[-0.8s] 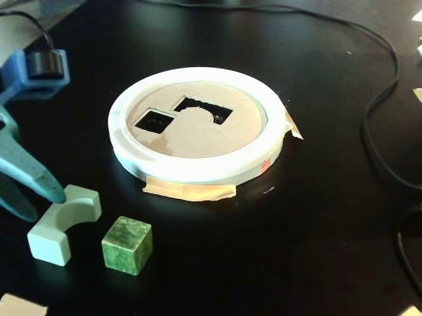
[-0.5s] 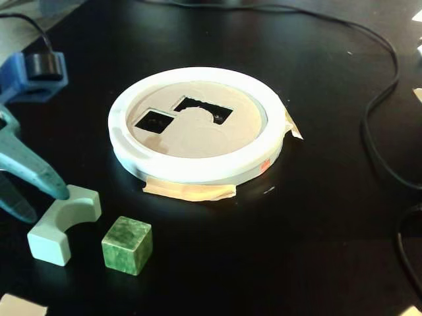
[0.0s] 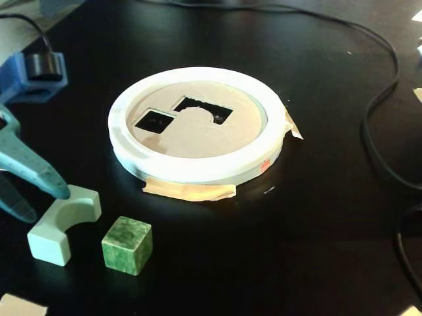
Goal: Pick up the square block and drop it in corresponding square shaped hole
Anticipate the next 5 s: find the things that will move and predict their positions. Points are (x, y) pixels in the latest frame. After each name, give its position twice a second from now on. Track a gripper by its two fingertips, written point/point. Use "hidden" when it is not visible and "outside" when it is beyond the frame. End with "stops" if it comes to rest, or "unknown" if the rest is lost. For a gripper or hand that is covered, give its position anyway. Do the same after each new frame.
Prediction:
green marbled cube: (127, 246) (127, 246) (127, 246) (127, 246) (127, 246) (127, 246) (122, 244) (112, 240) (107, 232) (105, 170) (121, 106)
gripper: (52, 230)/(84, 213) (52, 230)/(84, 213) (55, 198)/(81, 169) (80, 162)/(128, 142) (98, 202)/(160, 212) (95, 227)/(155, 246) (96, 227)/(150, 244) (96, 228)/(120, 235) (96, 228)/(119, 235) (76, 178)/(98, 186) (105, 80)/(126, 80)

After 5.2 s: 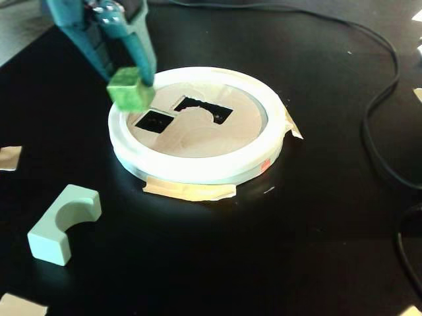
green marbled cube: (131, 90) (157, 102) (160, 108) (152, 113) (154, 116) (154, 116) (155, 117) stops
gripper: (118, 84)/(140, 84) (150, 99)/(169, 98) (151, 103)/(171, 102) (128, 93)/(173, 95) (122, 79)/(167, 81) (143, 101)/(186, 103) (156, 111)/(200, 112) (149, 130)/(192, 135) (123, 80)/(170, 81) (75, 109)/(125, 108) (54, 161)/(84, 135)

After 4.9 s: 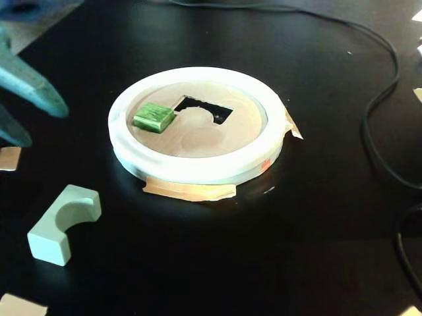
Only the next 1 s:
gripper: (46, 149)/(78, 126) (63, 204)/(94, 185) (59, 218)/(92, 205)

